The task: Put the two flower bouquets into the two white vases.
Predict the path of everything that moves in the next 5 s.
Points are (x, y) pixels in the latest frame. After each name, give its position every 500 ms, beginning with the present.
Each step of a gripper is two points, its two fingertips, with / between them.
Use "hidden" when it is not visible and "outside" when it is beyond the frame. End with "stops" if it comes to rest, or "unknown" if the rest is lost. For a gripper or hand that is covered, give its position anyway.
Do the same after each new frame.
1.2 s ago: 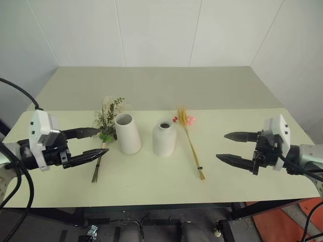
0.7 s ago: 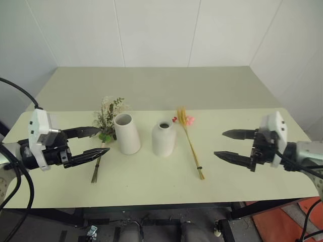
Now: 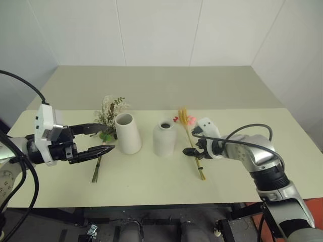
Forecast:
yellow wheat bouquet with pink flowers: (189, 138) (199, 87) (191, 41) (160, 45) (155, 55) (152, 70) (150, 83) (154, 90) (156, 90) (159, 89) (160, 89)
rose bouquet with white flowers and leaves: (106, 132) (104, 133) (102, 134) (102, 134) (102, 134) (102, 134) (102, 134) (102, 134) (103, 134) (106, 132) (87, 76)
left gripper: (107, 127)/(115, 146) (107, 126)/(115, 146) (107, 126)/(115, 146) (107, 127)/(116, 146) (107, 127)/(115, 146) (109, 125)/(116, 145) (109, 125)/(116, 145) (97, 134)/(107, 150) (83, 147)/(96, 157) (93, 149)/(100, 154) (89, 101)/(91, 103)
right gripper: (195, 144)/(183, 151) (198, 101)/(194, 103) (188, 57)/(185, 59) (160, 66)/(157, 67) (156, 77)/(153, 79) (157, 91)/(151, 94) (169, 103)/(158, 110) (192, 110)/(181, 126) (194, 119)/(191, 143) stops

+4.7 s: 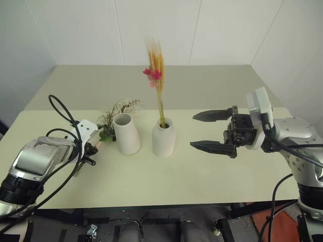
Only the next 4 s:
rose bouquet with white flowers and leaves: (107, 132) (70, 28) (122, 39) (128, 58) (121, 58) (120, 61) (124, 69) (121, 74) (117, 74)
left gripper: (95, 149)/(98, 151) (83, 60)/(86, 61) (125, 74)/(127, 76) (129, 94)/(132, 96) (127, 93)/(130, 94) (126, 96)/(129, 98) (123, 98)/(133, 102) (110, 102)/(128, 113) (97, 117)/(110, 140)

